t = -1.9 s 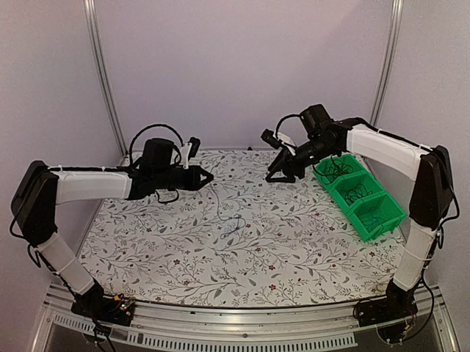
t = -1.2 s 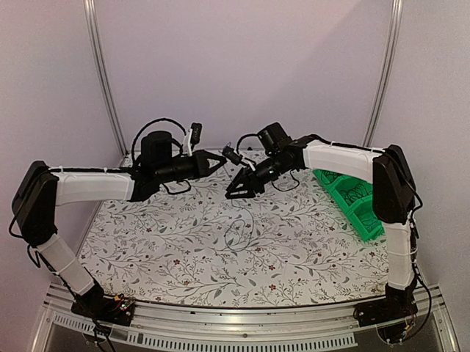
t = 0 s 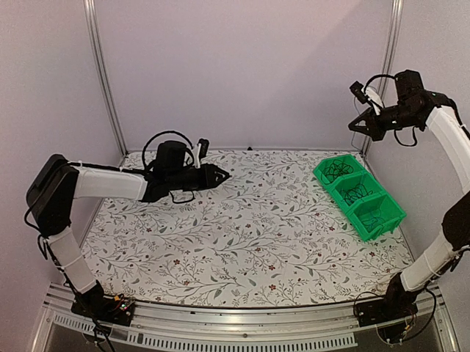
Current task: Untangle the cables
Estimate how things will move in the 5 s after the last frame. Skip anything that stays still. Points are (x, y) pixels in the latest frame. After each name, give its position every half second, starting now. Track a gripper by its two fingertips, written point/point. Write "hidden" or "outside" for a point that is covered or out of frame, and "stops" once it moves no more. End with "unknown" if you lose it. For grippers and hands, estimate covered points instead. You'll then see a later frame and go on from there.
thin blue cable: (359, 153) (390, 194) (383, 212) (382, 210) (381, 209) (378, 216) (375, 219) stops
robot's left gripper: (223, 177)/(229, 176) (226, 180)/(231, 179) (227, 183)/(232, 182) (226, 188)/(231, 186) (226, 187)/(231, 186) (224, 192)/(229, 190) (223, 193)/(228, 191) (222, 197)/(227, 195) stops
robot's right gripper: (349, 127)/(350, 127) (385, 137)/(386, 136) (381, 176)/(382, 175) (376, 198)/(377, 198) (379, 166)/(379, 166) (370, 186)/(370, 185) (373, 204)/(373, 204) (375, 212)/(375, 211) (377, 213)/(382, 206) (378, 210)/(382, 201) (366, 195)/(372, 189)

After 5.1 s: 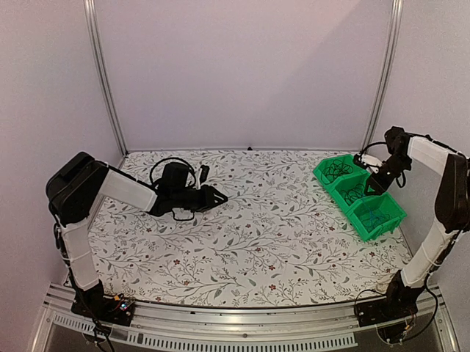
thin blue cable: (372, 216) (372, 218) (372, 217) (372, 217) (372, 217) (371, 215) (371, 215) (370, 215) (369, 212) (367, 210) (366, 208)
green three-compartment bin: (358, 197) (359, 196) (359, 195) (360, 194) (360, 194) (359, 193) (358, 193) (358, 193) (352, 190) (347, 187) (347, 187)
robot's right gripper: (366, 194)/(371, 186) (364, 199)/(368, 189) (364, 194)/(366, 188) (355, 210)/(359, 204) (353, 213)/(358, 208) (353, 211)/(355, 208) (359, 204)/(359, 204) (357, 206)/(363, 201) (353, 212)/(356, 209) (354, 204)/(354, 204) (367, 196)/(368, 196)

